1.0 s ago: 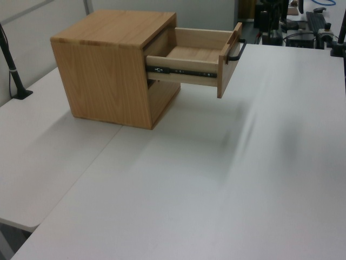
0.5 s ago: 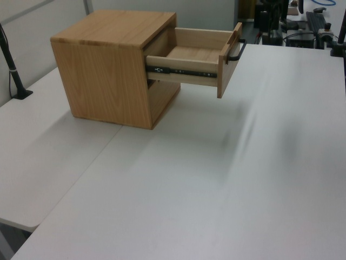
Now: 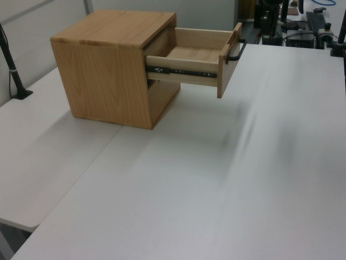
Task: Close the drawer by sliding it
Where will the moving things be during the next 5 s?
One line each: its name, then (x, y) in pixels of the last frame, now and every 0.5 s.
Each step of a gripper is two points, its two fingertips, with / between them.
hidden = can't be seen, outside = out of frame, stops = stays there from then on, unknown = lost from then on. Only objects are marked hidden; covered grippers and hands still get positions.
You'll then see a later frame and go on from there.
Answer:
wooden drawer with black handle: (197, 58) (197, 58) (194, 58) (193, 58) (193, 58) (193, 58) (189, 58) (181, 57) (154, 54) (135, 52) (129, 51)
gripper: (272, 36)/(268, 44) (265, 51)/(264, 53) (246, 63)/(245, 64) (246, 63)/(245, 64) (246, 63)/(245, 64) (245, 64)/(245, 66) (243, 53)/(242, 54) (234, 52)/(233, 54) (202, 51)/(200, 53) (178, 50)/(176, 50) (171, 51)/(169, 52)

